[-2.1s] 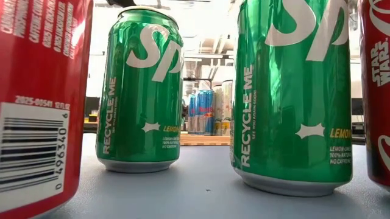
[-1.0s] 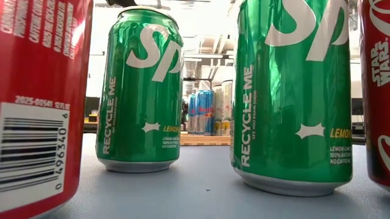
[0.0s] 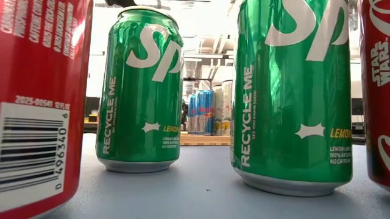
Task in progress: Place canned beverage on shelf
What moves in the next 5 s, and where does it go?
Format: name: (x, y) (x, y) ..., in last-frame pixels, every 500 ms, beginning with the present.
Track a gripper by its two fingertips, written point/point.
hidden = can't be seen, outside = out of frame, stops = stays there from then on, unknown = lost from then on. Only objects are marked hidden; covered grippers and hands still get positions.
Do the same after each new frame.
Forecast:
blue Red Bull can: hidden hidden (353, 54) hidden (221, 74) (221, 93) (216, 105) (214, 109) (213, 109) stops
robot's left gripper: (141, 11)/outside (141, 11)/outside (141, 11)/outside (142, 11)/outside (142, 11)/(140, 0) (139, 14)/(142, 4) (139, 15)/(143, 6) stops
robot's right gripper: outside outside (384, 23)/(380, 28) (267, 42)/(265, 43) (227, 49)/(224, 49) (224, 71)/(218, 69) (219, 85)/(212, 84) (218, 89)/(211, 87) stops

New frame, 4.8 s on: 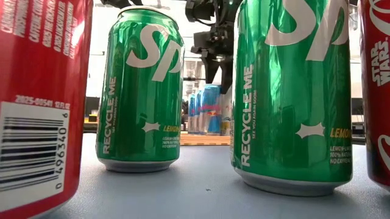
robot's left gripper: (139, 16)/(143, 7) (139, 16)/(143, 7) (139, 16)/(143, 7) (139, 16)/(143, 7) (139, 16)/(143, 7) (139, 15)/(143, 7) (139, 15)/(143, 7) (142, 13)/(141, 2) (143, 9)/outside (143, 10)/outside (143, 11)/outside
robot's right gripper: (219, 90)/(209, 86) (219, 89)/(210, 85) (205, 55)/(201, 54) (199, 67)/(199, 67) (208, 85)/(208, 85) (211, 87)/(211, 87) (218, 64)/(218, 64) (295, 12)/(292, 25) outside outside outside

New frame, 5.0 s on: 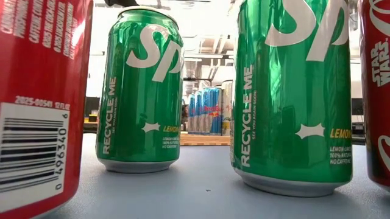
green Sprite can: hidden hidden hidden hidden hidden hidden (194, 50) (190, 75) (186, 100) (184, 111) (183, 113)
robot's left gripper: (143, 11)/outside (143, 11)/outside (142, 12)/outside (143, 12)/outside (143, 11)/outside (142, 12)/(141, 1) (135, 9)/outside (133, 9)/outside (133, 12)/(136, 2) stops
robot's right gripper: outside outside outside outside outside (274, 44)/(271, 48) (190, 44)/(189, 45) (190, 93)/(185, 90) (189, 96)/(183, 93) (189, 99)/(181, 94) (186, 99)/(181, 94)

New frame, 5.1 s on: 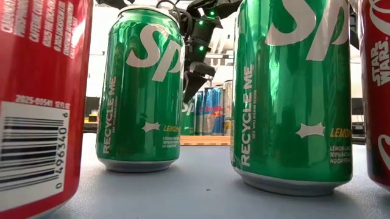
robot's left gripper: (133, 13)/(135, 3) (133, 13)/(136, 3) (132, 14)/(135, 4) (132, 14)/(135, 4) (132, 14)/(136, 4) (132, 14)/(135, 5) (132, 14)/(136, 5) (133, 14)/(138, 4) (167, 42)/(170, 37) (186, 80)/(186, 80) (182, 104)/(182, 104)
robot's right gripper: (186, 98)/(180, 94) (178, 72)/(174, 68) (171, 75)/(171, 75) (180, 92)/(180, 92) (181, 97)/(181, 97) (175, 91)/(175, 91) (177, 94)/(177, 94) (169, 76)/(169, 76) (222, 21)/(222, 21) (242, 2)/(242, 2) (247, 12)/(247, 12)

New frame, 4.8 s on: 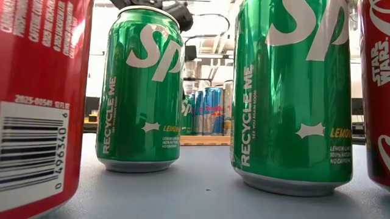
robot's left gripper: (185, 98)/(185, 98) (178, 105)/(178, 105) (170, 101)/(170, 101) (185, 72)/(185, 72) (187, 91)/(187, 91) (186, 96)/(186, 96) (177, 93)/(177, 93) (174, 90)/(174, 90) (178, 98)/(178, 98) (182, 97)/(182, 97) (187, 93)/(187, 93)
robot's right gripper: (246, 9)/(246, 9) (249, 13)/(249, 13) (251, 16)/(251, 16) (253, 20)/(253, 20) stops

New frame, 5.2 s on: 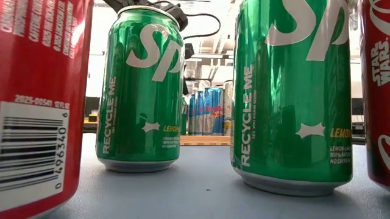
robot's left gripper: (188, 93)/(188, 93) (185, 107)/(185, 107) (190, 103)/(190, 103) (173, 101)/(173, 101) (172, 107)/(172, 107) (167, 95)/(167, 95) (146, 17)/(146, 17) outside outside stops
robot's right gripper: (252, 20)/(252, 20) (253, 21)/(253, 21) (253, 21)/(253, 21) (252, 21)/(252, 21) (252, 21)/(252, 21) (248, 13)/(248, 13) outside outside/(171, 8) (174, 16)/(142, 23) (153, 6)/(115, 14) (145, 45)/(108, 50)

